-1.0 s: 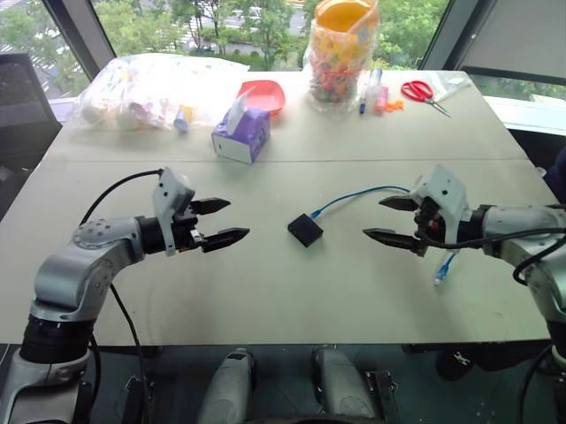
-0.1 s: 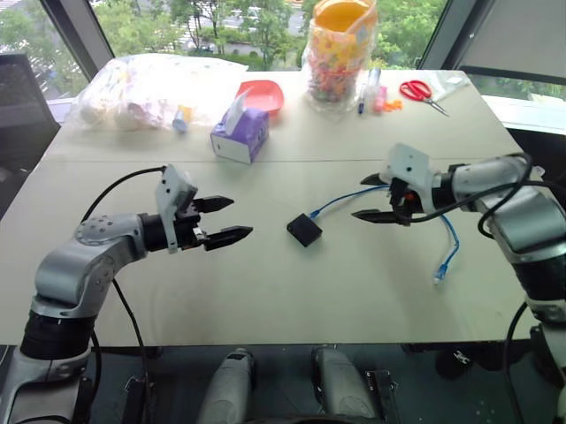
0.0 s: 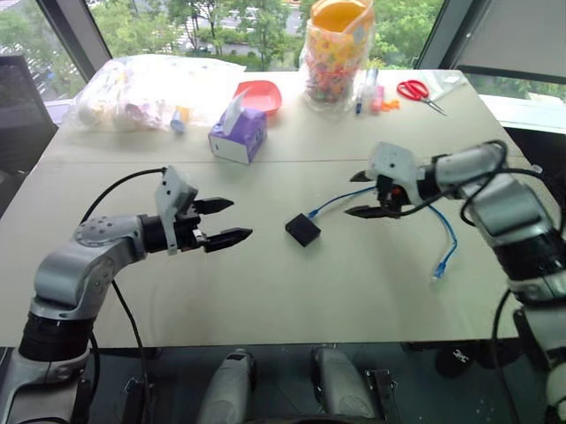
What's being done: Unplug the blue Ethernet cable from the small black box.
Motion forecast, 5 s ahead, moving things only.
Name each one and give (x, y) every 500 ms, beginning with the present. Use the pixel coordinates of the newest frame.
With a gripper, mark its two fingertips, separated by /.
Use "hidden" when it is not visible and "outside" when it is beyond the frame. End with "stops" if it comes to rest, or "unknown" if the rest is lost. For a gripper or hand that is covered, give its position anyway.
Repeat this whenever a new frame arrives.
small black box: (304, 230) (297, 220) (289, 209) (281, 187) (270, 181) (262, 180) (258, 193) (254, 206) (255, 207) (252, 208) (243, 206)
blue Ethernet cable: (405, 213) (399, 212) (392, 211) (382, 203) (376, 199) (372, 199) (371, 209) (370, 219) (372, 221) (380, 222) (408, 217)
left gripper: (234, 203)/(253, 231) (234, 201)/(253, 228) (234, 199)/(254, 226) (234, 193)/(255, 216) (255, 181)/(266, 197) (267, 177)/(272, 189) (263, 190)/(267, 204) (259, 202)/(263, 218) (260, 204)/(263, 220) (257, 205)/(261, 221) (247, 202)/(251, 217)
right gripper: (349, 180)/(344, 211) (333, 184)/(329, 206) (316, 188)/(314, 200) (299, 178)/(299, 182) (292, 167)/(292, 173) (287, 165)/(287, 173) (283, 178)/(281, 190) (278, 192)/(274, 208) (278, 198)/(275, 207) (288, 198)/(285, 205) (325, 188)/(323, 193)

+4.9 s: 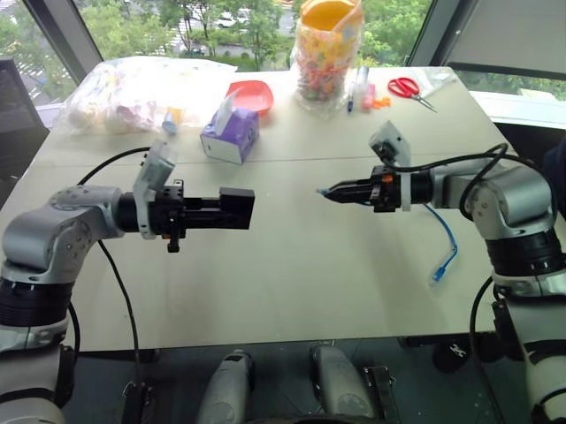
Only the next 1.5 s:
small black box: (236, 208) (269, 194) (279, 202) (275, 208)
blue Ethernet cable: (408, 218) (408, 211) (410, 207) (410, 207)
left gripper: (241, 204)/(245, 220) (269, 192)/(276, 203) (278, 200)/(285, 209) (250, 202)/(269, 222)
right gripper: (326, 190)/(324, 195) (322, 178)/(322, 184) (353, 177)/(329, 188) (359, 194)/(331, 211)

